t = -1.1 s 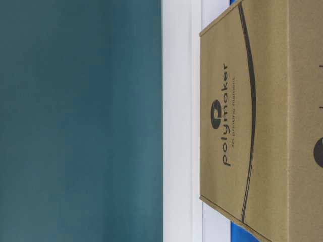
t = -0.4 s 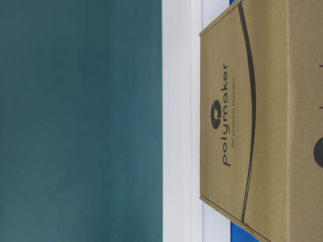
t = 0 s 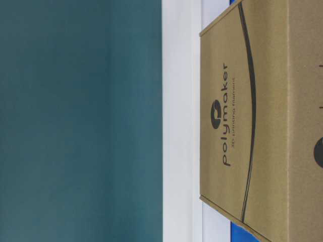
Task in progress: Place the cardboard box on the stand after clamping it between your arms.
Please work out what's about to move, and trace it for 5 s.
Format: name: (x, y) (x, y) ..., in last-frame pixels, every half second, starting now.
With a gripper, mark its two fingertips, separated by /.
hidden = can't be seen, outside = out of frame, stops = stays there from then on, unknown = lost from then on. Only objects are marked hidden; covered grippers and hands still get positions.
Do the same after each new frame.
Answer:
brown cardboard box: (277, 118) (277, 118) (277, 118) (277, 118) (276, 122) (266, 118) (176, 112) (120, 114) (121, 105) (123, 105) (128, 107)
left gripper: outside outside outside (243, 225)/(247, 228) (243, 218)/(248, 222) (235, 212)/(240, 215) (150, 210)/(153, 216) (110, 209)/(113, 215) (109, 198)/(113, 212) (104, 189)/(108, 206) (106, 182)/(109, 190)
right gripper: outside outside outside (250, 11)/(253, 7) (252, 23)/(256, 19) (244, 19)/(248, 15) (161, 13)/(164, 7) (119, 10)/(122, 4) (131, 15)/(135, 4) (151, 24)/(158, 7) (161, 31)/(170, 15)

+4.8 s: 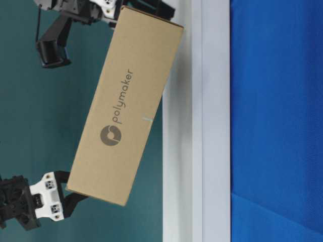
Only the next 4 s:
brown cardboard box: (126, 106) (132, 108) (138, 110) (145, 111) (152, 109) (159, 108) (161, 107) stops
left gripper: (100, 181)/(103, 191) (114, 183)/(118, 190) (129, 185)/(132, 189) (138, 188)/(141, 190) (139, 193)/(142, 196) (140, 198)/(143, 201) (106, 218)/(109, 222) outside outside
right gripper: (164, 29)/(175, 11) (156, 34)/(164, 21) (147, 39)/(153, 31) (145, 41)/(148, 36) (151, 38)/(155, 32) (157, 35)/(161, 29) (122, 14)/(126, 10) outside outside

